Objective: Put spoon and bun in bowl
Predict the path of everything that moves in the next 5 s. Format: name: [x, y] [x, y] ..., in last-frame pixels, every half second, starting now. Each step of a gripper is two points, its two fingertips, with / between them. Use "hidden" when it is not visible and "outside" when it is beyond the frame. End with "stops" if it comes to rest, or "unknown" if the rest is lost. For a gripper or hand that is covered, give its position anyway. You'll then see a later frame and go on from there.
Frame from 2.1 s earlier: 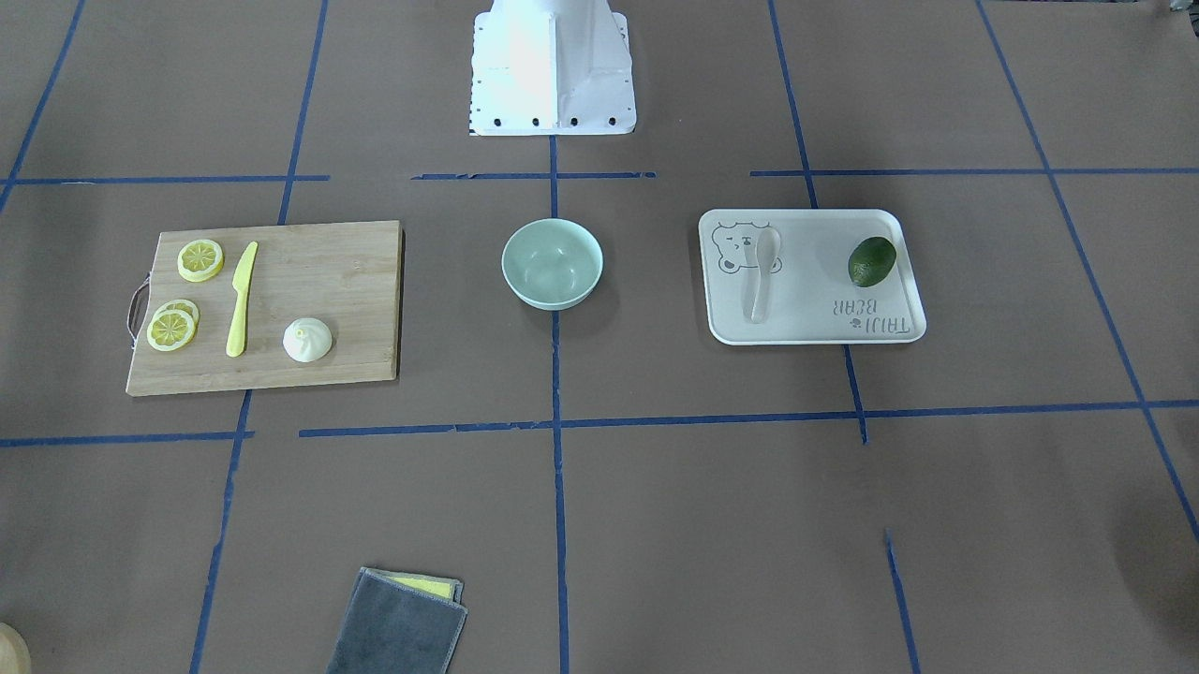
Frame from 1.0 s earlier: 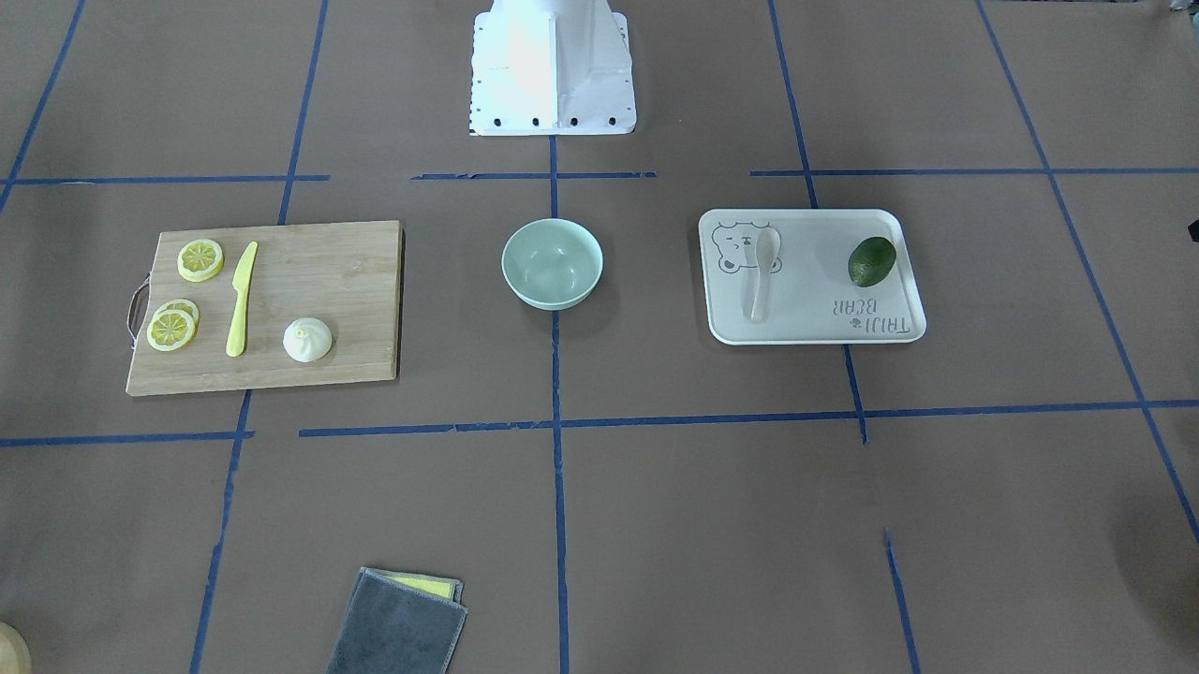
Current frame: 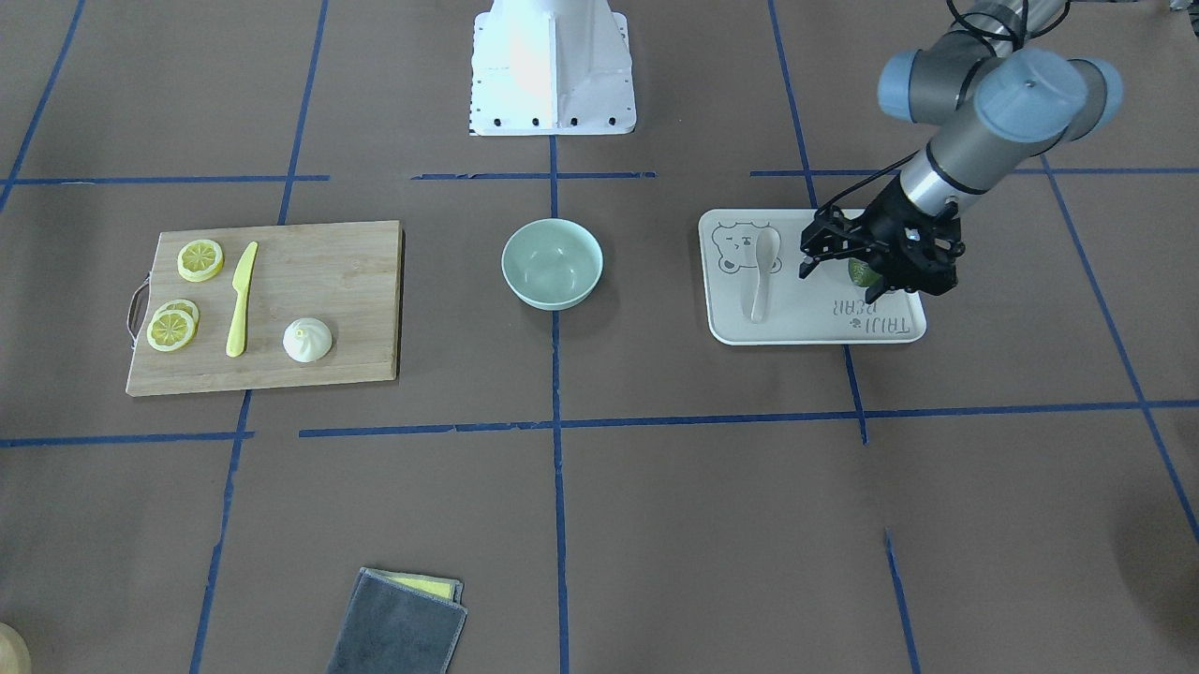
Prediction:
white spoon: [762, 270] [762, 270] [762, 270] [761, 270] [752, 270] [683, 275] [613, 280] [567, 283] stops
robot's left gripper: [852, 300]/[791, 279] [792, 300]/[737, 291] [778, 298]/[732, 290] [768, 298]/[744, 294] [749, 289]/[738, 287] [653, 276]/[641, 276] [573, 283]/[561, 284] [578, 290]/[558, 293] [625, 279]/[564, 286] [634, 279]/[573, 287] [636, 279]/[576, 287]
robot's right gripper: outside outside outside outside outside outside [35, 259]/outside [134, 260]/[75, 287] [279, 278]/[219, 298] [320, 309]/[260, 317] [337, 336]/[278, 343]

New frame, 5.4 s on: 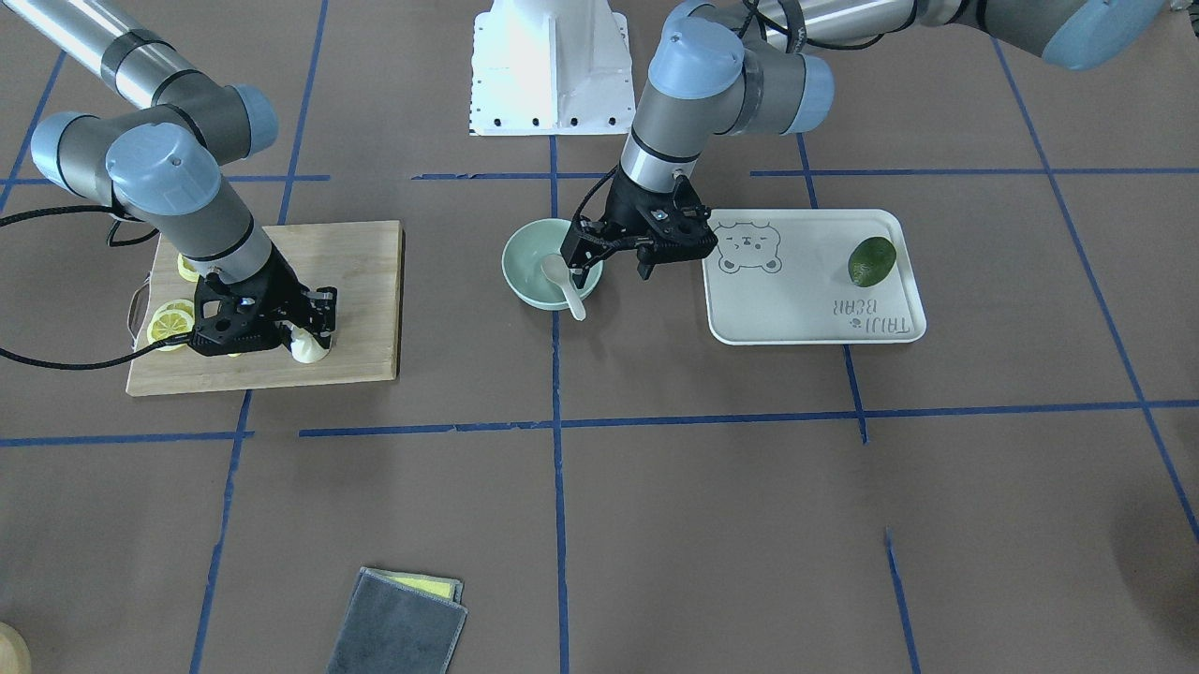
round white bun: [307, 339] [378, 323] [449, 306] [524, 264] [544, 244] [545, 253] stops
robot's left gripper: [637, 281]/[577, 288] [690, 294]/[625, 296] [803, 299]/[735, 296] [822, 302]/[753, 299] [823, 303]/[754, 300] [825, 304]/[756, 302] [878, 308]/[808, 303] [1039, 310]/[967, 295] outside/[1183, 293] outside/[1190, 263] outside/[1186, 251]
robot's right gripper: [327, 344]/[292, 347] [343, 341]/[324, 344] [461, 308]/[441, 311] [546, 262]/[523, 266] [564, 247]/[532, 252] [571, 239]/[513, 250] [432, 280]/[368, 291] [165, 311]/[90, 330] outside outside outside

